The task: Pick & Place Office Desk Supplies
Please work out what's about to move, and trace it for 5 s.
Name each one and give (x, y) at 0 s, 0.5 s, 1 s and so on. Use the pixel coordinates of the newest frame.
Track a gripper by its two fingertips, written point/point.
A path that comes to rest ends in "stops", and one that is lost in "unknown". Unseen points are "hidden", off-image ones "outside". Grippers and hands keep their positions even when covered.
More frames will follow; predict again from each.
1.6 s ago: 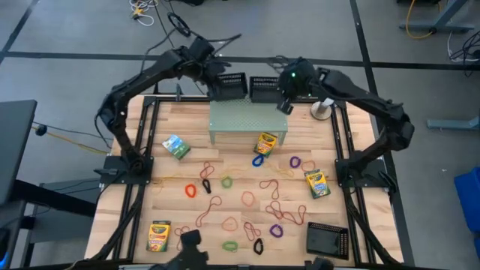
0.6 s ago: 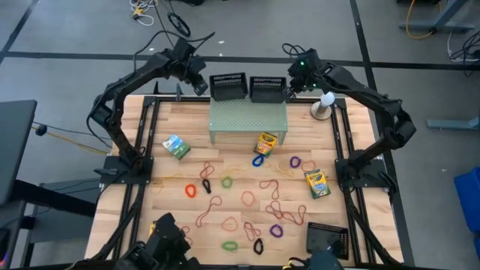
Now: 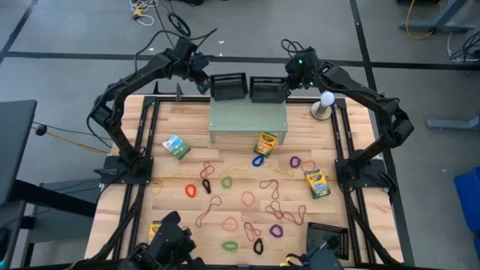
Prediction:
black plastic basket: (327, 241) (327, 241) (327, 241) (327, 241) (327, 241) (328, 241) (331, 241) (333, 242) (334, 245) (322, 238) (293, 214)
robot's left gripper: (209, 78)/(209, 78) (212, 76)/(212, 76) (206, 73)/(206, 73) (205, 109)/(205, 109) (208, 137)/(208, 137) (211, 140)/(211, 140) (216, 144)/(216, 144) stops
robot's right gripper: (285, 79)/(285, 79) (285, 75)/(285, 75) (278, 85)/(278, 85) (262, 132)/(262, 132) (283, 182)/(283, 182) (308, 220)/(310, 214) (319, 224)/(322, 216) (323, 224)/(325, 217) (324, 237)/(324, 228) (315, 232)/(315, 231) (277, 186)/(278, 186)

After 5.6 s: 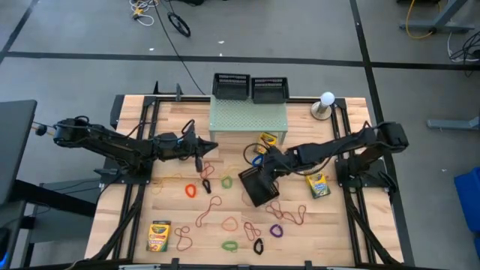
black plastic basket: (259, 185) (259, 187) (257, 184) (253, 176) (250, 153) (247, 120) (247, 116) stops
robot's right gripper: (266, 172)/(269, 169) (248, 187)/(255, 182) (249, 195)/(253, 192) (252, 191)/(253, 190) (258, 166)/(258, 165) (252, 134)/(252, 133) (252, 128)/(252, 127) (251, 126)/(251, 124) (251, 125)/(251, 122) (250, 125)/(249, 120) (249, 124)/(249, 119)

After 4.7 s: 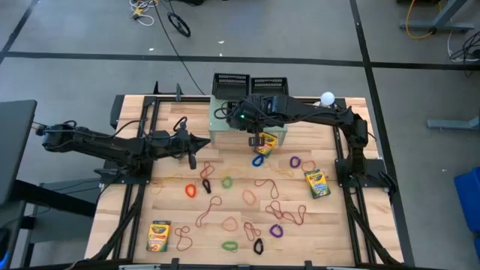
robot's left gripper: (210, 140)/(210, 140) (210, 140)/(210, 140) (210, 140)/(210, 140) (210, 140)/(210, 140) (212, 148)/(212, 148) (216, 166)/(216, 166) (227, 182)/(227, 182) (240, 191)/(240, 196) (228, 196)/(228, 198) (228, 183)/(229, 191) (230, 186)/(230, 187)
robot's right gripper: (249, 124)/(249, 119) (248, 124)/(249, 119) (248, 125)/(248, 118) (246, 128)/(246, 119) (260, 164)/(260, 163) (265, 186)/(265, 185) (269, 179)/(270, 178) (266, 174)/(266, 174) stops

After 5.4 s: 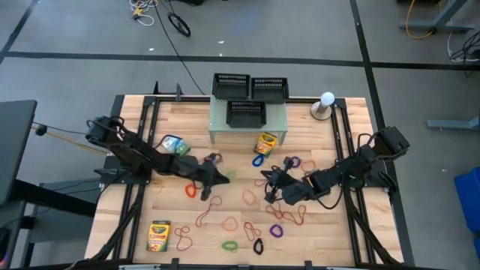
green hair tie: (230, 176) (229, 177) (228, 178) (227, 178) (229, 178) (246, 150) (269, 82) (267, 90) (268, 92) stops
robot's left gripper: (230, 181)/(229, 181) (225, 182)/(225, 183) (225, 183)/(225, 183) (225, 183)/(225, 183) (226, 175)/(224, 179) (213, 150)/(213, 156) (209, 146)/(210, 150) (209, 146)/(210, 150) (209, 148)/(210, 151) (210, 149)/(210, 153) (214, 161)/(214, 161)
robot's right gripper: (260, 172)/(261, 171) (247, 173)/(247, 172) (234, 182)/(233, 174) (227, 179)/(226, 174) (229, 177)/(229, 175) (248, 144)/(248, 143) (272, 82)/(273, 81) (267, 88)/(271, 84) (270, 91)/(274, 86) (268, 138)/(269, 137) (267, 156)/(267, 154)

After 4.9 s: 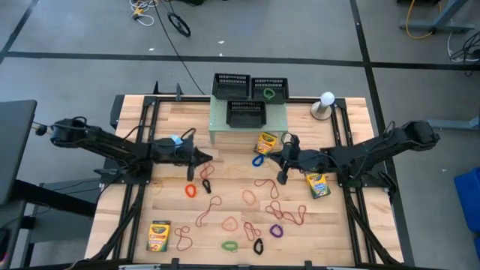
red rubber band: (207, 170) (207, 170) (207, 170) hidden hidden hidden hidden hidden (233, 86) (231, 89) (231, 89)
robot's left gripper: (213, 158)/(213, 159) (210, 166)/(210, 168) (203, 168)/(207, 175) (202, 162)/(208, 169) (205, 169)/(207, 171) (213, 154)/(213, 154) (217, 99)/(218, 100) (227, 81)/(228, 82) (228, 80)/(229, 82) (225, 79)/(228, 84) (221, 75)/(224, 84)
robot's right gripper: (267, 155)/(267, 155) (267, 164)/(267, 162) (272, 169)/(272, 168) stops

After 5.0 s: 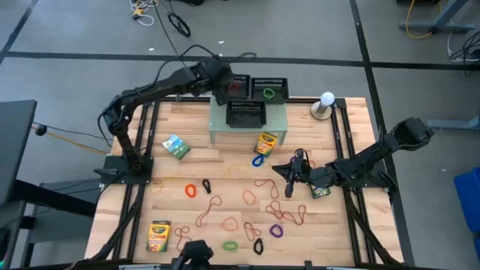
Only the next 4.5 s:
robot's left gripper: (221, 75)/(224, 84) (207, 94)/(208, 94) (206, 129)/(207, 130) (212, 157)/(212, 157) (217, 169)/(217, 170) stops
robot's right gripper: (272, 168)/(272, 167) (272, 169)/(272, 169) (271, 174)/(271, 174) (268, 181)/(268, 181) (282, 189)/(282, 188) (264, 169)/(266, 167) (261, 153)/(262, 153) (259, 172)/(259, 172) (262, 146)/(263, 146) (263, 147)/(263, 146)

